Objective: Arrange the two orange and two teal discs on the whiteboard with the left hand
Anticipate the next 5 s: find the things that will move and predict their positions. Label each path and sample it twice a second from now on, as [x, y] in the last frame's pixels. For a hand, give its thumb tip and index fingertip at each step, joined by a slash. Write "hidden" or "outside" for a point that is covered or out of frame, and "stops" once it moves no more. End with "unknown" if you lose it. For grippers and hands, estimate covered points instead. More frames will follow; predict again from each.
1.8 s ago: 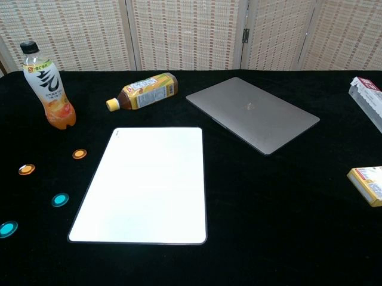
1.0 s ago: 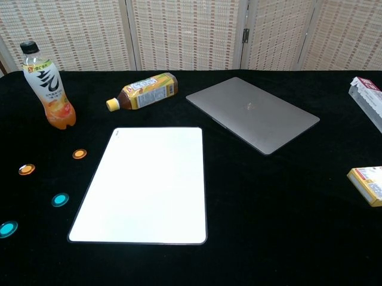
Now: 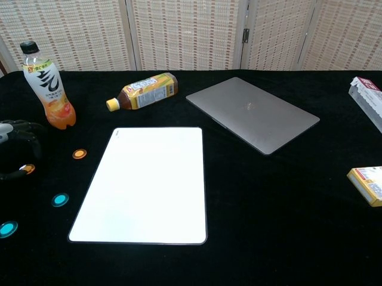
orange disc: [27, 169] [27, 169] [26, 170] [27, 167] [56, 156] [101, 158] [123, 163] [126, 164] stops
orange disc: [79, 154] [79, 154] [79, 154] [79, 154] [79, 154] [79, 154] [79, 154] [79, 154] [79, 153] [81, 152] [106, 149]
left robot hand: [25, 172]/[39, 158] [25, 176]/[36, 162] [23, 177]/[34, 164] [24, 174]/[34, 162] [54, 164]/[65, 151] [99, 166]/[110, 155] [108, 164]/[121, 151] [88, 161]/[101, 148] [77, 161]/[87, 149] [77, 159]/[86, 147] [102, 156]/[112, 145]

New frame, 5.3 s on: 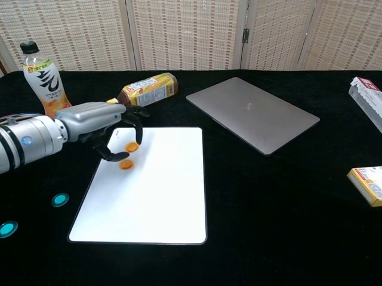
orange disc: [132, 147] [149, 160] [153, 165] stops
teal disc: [60, 200] [60, 200] [60, 200] [60, 200] [60, 200] [60, 200] [60, 200] [61, 196] [84, 186] [122, 189] [126, 197]
left robot hand: [128, 154]/[138, 143] [144, 166]/[156, 154] [138, 164]/[155, 147] [103, 158]/[119, 143] [58, 185]/[75, 171] [52, 206]/[68, 191] [53, 207]/[66, 194] [54, 203]/[68, 190] [78, 193]/[92, 181] [115, 196]/[130, 182] [108, 199]/[129, 178]

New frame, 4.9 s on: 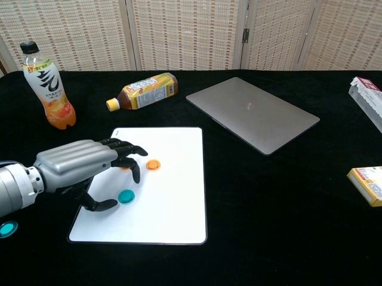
teal disc: [7, 229] [7, 229] [7, 229] [7, 229] [7, 229] [8, 229] [46, 201] [114, 185] [147, 190] [155, 197] [156, 200]
left robot hand: [116, 202]/[137, 182] [73, 195]/[95, 173] [25, 217]/[47, 195] [3, 234]/[27, 212] [1, 239]/[20, 220] [1, 238]/[18, 221] [40, 210]/[56, 195] [108, 195]/[122, 181] [142, 199]/[155, 186] [148, 201]/[163, 186] [120, 175]/[141, 152]

